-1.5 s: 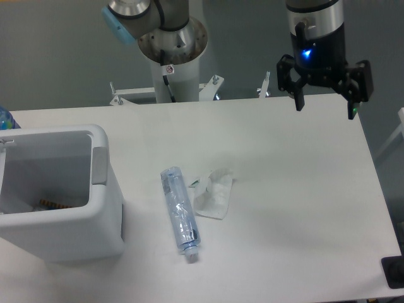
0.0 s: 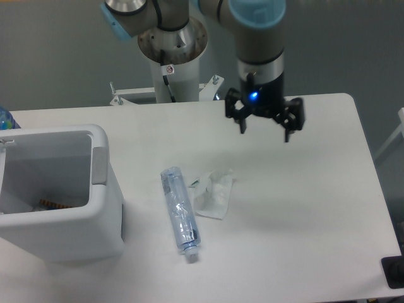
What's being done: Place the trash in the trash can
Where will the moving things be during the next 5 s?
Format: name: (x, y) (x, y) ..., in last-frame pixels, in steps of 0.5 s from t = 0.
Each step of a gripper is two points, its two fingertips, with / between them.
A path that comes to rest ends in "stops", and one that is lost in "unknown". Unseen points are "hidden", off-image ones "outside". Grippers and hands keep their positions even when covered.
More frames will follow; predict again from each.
crumpled white plastic wrapper: (213, 194) (213, 194) (213, 194) (213, 194) (213, 194) (219, 196) (232, 200) (237, 201) (233, 186) (220, 158) (140, 160)
gripper: (283, 139)/(242, 132) (251, 160)/(219, 146) (238, 171)/(214, 150) (227, 179)/(207, 155) (226, 180)/(208, 158) (220, 172)/(220, 172) (224, 175)/(224, 175) (220, 180)/(220, 180) (214, 188)/(214, 188) (188, 156)/(188, 156) (109, 153)/(109, 153)

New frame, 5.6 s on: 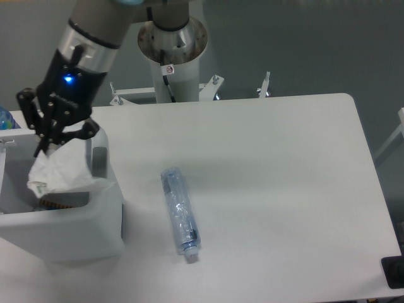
crumpled white plastic wrapper: (65, 169) (61, 192) (65, 207) stops
gripper: (40, 155)/(40, 155) (47, 167)/outside (53, 167)/(2, 141) (122, 187)/(71, 170) (190, 214)/(144, 212) (220, 233)/(180, 237) (216, 248)/(179, 253) (210, 251)/(175, 256) (208, 255)/(174, 259) (206, 256)/(176, 260) (207, 257)/(181, 260)

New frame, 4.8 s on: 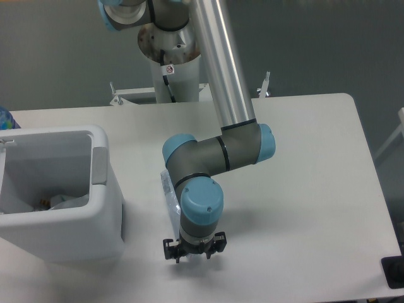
clear plastic bottle: (181, 213) (181, 213) (182, 213) (186, 214) (197, 217) (213, 213) (230, 203) (191, 183) (135, 168) (70, 167) (51, 177)
gripper: (208, 256)/(179, 260) (204, 257)/(184, 260) (200, 258)/(187, 259) (202, 260)/(190, 262) (210, 260)/(201, 261) (253, 272)/(241, 274) (270, 238)/(256, 239) (231, 212)/(216, 212) (173, 196)/(158, 195) (87, 204)/(70, 201) (49, 217)/(32, 213)

